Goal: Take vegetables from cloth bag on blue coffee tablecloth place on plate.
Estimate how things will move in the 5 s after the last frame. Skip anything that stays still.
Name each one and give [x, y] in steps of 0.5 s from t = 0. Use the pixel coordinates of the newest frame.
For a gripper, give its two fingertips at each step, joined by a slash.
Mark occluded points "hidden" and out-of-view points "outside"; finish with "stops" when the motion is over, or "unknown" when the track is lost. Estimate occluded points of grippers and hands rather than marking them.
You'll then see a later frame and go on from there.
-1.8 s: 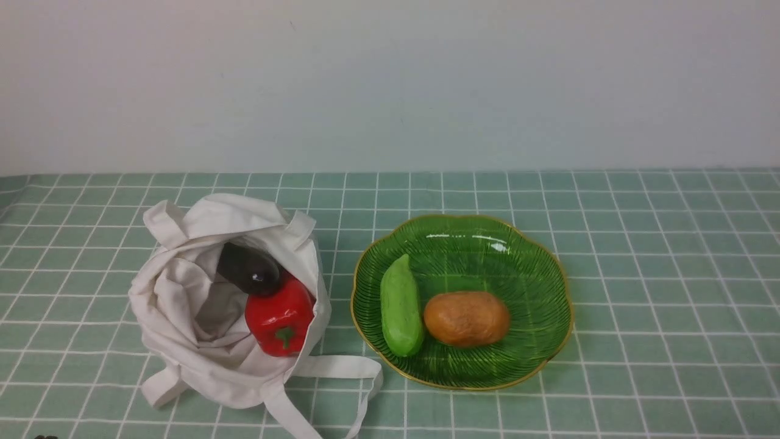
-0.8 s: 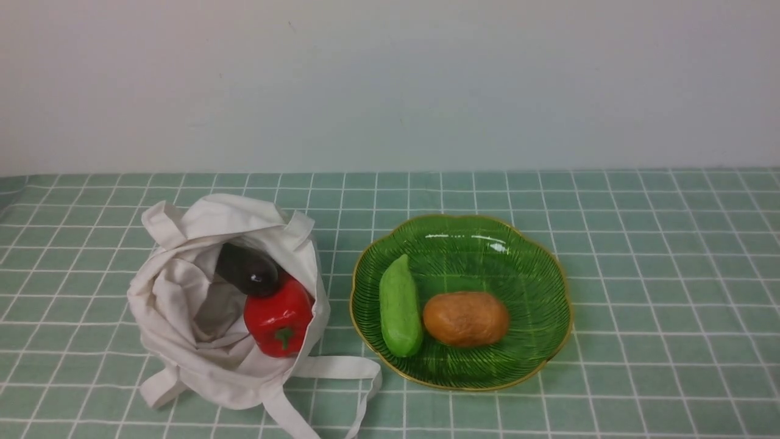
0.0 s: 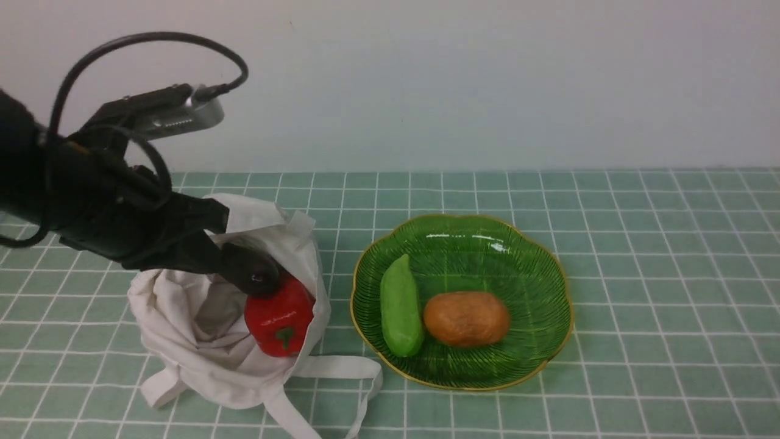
dark purple eggplant: [245, 265] [245, 265] [243, 266] [242, 267] [220, 246] [212, 263] [210, 285] [215, 287] [200, 299] [250, 320] [340, 303]
white cloth bag: [229, 301] [229, 301] [228, 302] [227, 303] [215, 285] [219, 288] [226, 297] [227, 294] stops
red bell pepper: [279, 317] [279, 317] [276, 319] [272, 320] [251, 309] [250, 312] [255, 318] stops
robot's left gripper: [212, 261]/[212, 261] [221, 257]/[237, 251] [227, 288]/[278, 254] [241, 286]/[271, 267] [210, 252]/[243, 236] [212, 293]/[246, 284] [185, 315]/[232, 309] [213, 312]/[243, 309] [186, 314]/[221, 310] [155, 407]/[193, 409] [377, 367]/[411, 383]

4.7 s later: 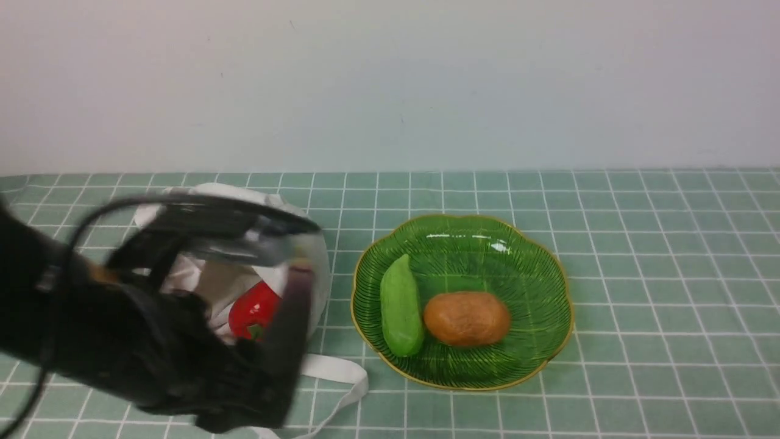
dark purple eggplant: [288, 329] [376, 286] [445, 252] [441, 255] stops
robot's left gripper: [225, 399]/[260, 409] [422, 314]/[455, 327] [419, 284]/[447, 297] [398, 253]/[431, 270] [368, 85]/[368, 85] [269, 159]/[269, 159] [204, 249]/[204, 249] [52, 277]/[52, 277] outside outside outside

